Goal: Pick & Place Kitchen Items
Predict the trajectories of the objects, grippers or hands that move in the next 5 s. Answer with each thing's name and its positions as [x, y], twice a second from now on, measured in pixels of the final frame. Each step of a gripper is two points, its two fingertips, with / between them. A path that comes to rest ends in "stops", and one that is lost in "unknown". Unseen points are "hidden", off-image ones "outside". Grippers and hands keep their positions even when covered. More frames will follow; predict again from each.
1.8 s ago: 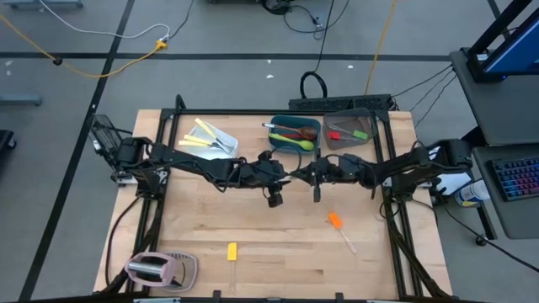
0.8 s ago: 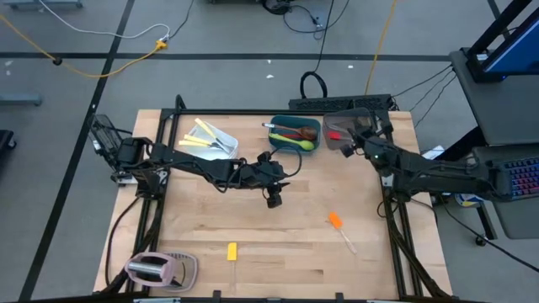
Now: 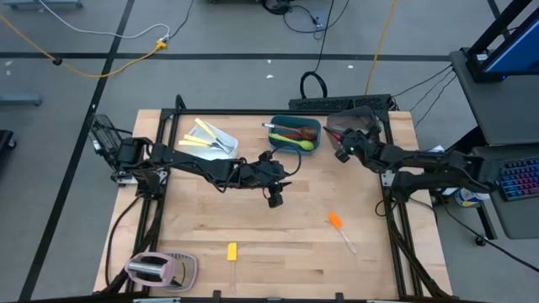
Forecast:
robot's left gripper: [289, 174]/[291, 181] [288, 178]/[290, 186] [277, 196]/[280, 203] [245, 219]/[250, 224] [233, 241]/[239, 245] [226, 241]/[238, 248] [224, 240]/[233, 246] [229, 244]/[233, 247] [233, 249]/[241, 254] stops
robot's right gripper: [350, 131]/[351, 130] [343, 123]/[349, 119] [332, 126]/[338, 122] [324, 134]/[329, 130] [321, 139]/[325, 135] stops

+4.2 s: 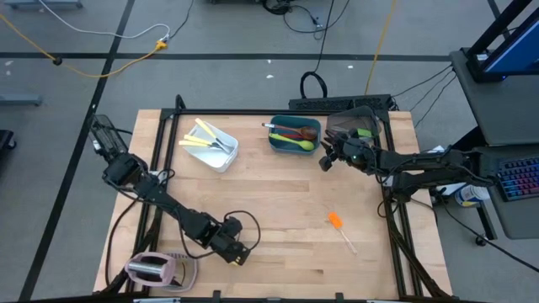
yellow spatula with clear handle: [232, 267] [232, 266] [232, 266] [231, 266] [231, 266] [230, 265] [230, 265] [234, 247] [257, 208] [278, 185] [280, 180]
robot's left gripper: [235, 246]/[242, 252] [237, 251]/[242, 257] [238, 244]/[242, 251] [237, 242]/[243, 248] [235, 242]/[243, 252] [234, 244]/[240, 252] [240, 250]/[240, 251] [248, 236]/[248, 236] [269, 195]/[269, 195] [287, 178]/[287, 178] [288, 171]/[288, 171]
robot's right gripper: [321, 140]/[324, 138] [321, 141]/[324, 138] [321, 141]/[324, 138] [320, 142]/[323, 139] [323, 147]/[326, 144] [322, 143]/[324, 140] [322, 143]/[324, 140] [313, 150]/[315, 147] [306, 178]/[306, 171] [296, 180]/[297, 172] [288, 179]/[289, 172]

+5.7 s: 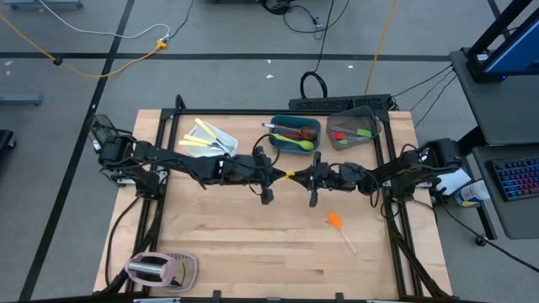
yellow spatula with clear handle: [280, 180] [307, 151] [335, 134] [344, 134] [349, 137] stops
robot's right gripper: [289, 174]/[289, 173] [312, 142]/[312, 141] [345, 118]/[346, 118] [347, 127]/[349, 125] [346, 132]/[354, 128] [321, 155]/[323, 149] [313, 186]/[313, 176] [317, 210]/[319, 202] [329, 218]/[332, 211] [331, 217]/[335, 212] [333, 214]/[333, 213]

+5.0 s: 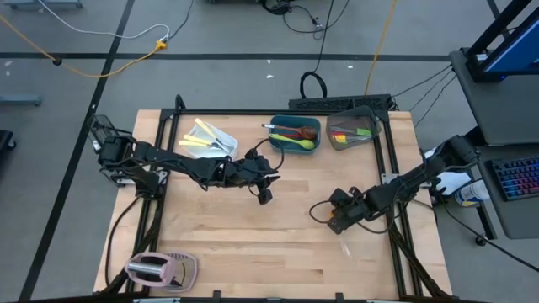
orange spatula with clear handle: [339, 233] [339, 233] [338, 233] [338, 233] [338, 218] [337, 195] [336, 171] [338, 142] [349, 123] [355, 125] [358, 128]
robot's right gripper: [333, 214]/[333, 213] [332, 218]/[333, 216] [332, 221]/[338, 216] [331, 219]/[335, 216] [333, 216]/[334, 216] [328, 202]/[328, 202] [329, 167]/[329, 167] [333, 131]/[333, 131] [352, 110]/[352, 110] [359, 115]/[359, 115] [362, 123]/[362, 122]

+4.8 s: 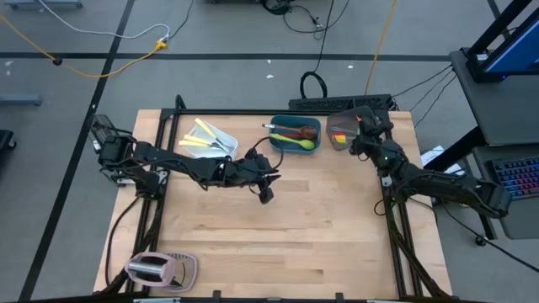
orange spatula with clear handle: [358, 128] [357, 129] [349, 135] stops
robot's left gripper: [278, 171]/[280, 175] [280, 160]/[282, 164] [279, 154]/[281, 158] [279, 156]/[282, 160] [280, 158]/[282, 162] [280, 158]/[282, 162] [279, 159]/[282, 163] [277, 152]/[280, 157] [281, 150]/[284, 154] [269, 148]/[271, 153] [240, 141]/[243, 146]
robot's right gripper: [361, 123]/[361, 123] [361, 123]/[362, 122] [360, 125]/[363, 122] [359, 126]/[364, 121] [358, 126]/[365, 122] [358, 127]/[364, 123] [356, 119]/[356, 119] [341, 131]/[341, 131] [329, 146]/[329, 146] [324, 153]/[324, 153] [327, 173]/[327, 173]

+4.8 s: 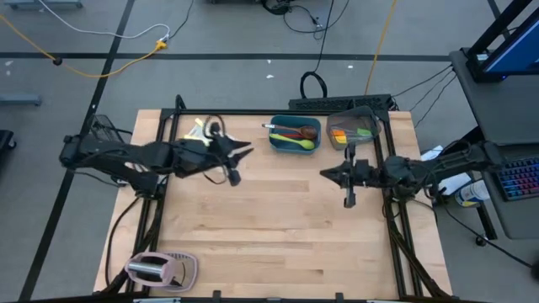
robot's left gripper: [253, 143]/[255, 149] [227, 143]/[229, 148] [216, 148]/[218, 153] [213, 155]/[214, 160] [213, 156]/[215, 161] [216, 159]/[218, 164] [220, 167]/[220, 172] [220, 168]/[220, 173] [212, 169]/[213, 174] [212, 179]/[212, 184] [212, 177]/[212, 183]
robot's right gripper: [322, 170]/[322, 170] [335, 183]/[335, 183] [344, 185]/[344, 185] [348, 188]/[348, 188] [352, 198]/[352, 198] [349, 201]/[349, 201] [345, 200]/[345, 200] stops

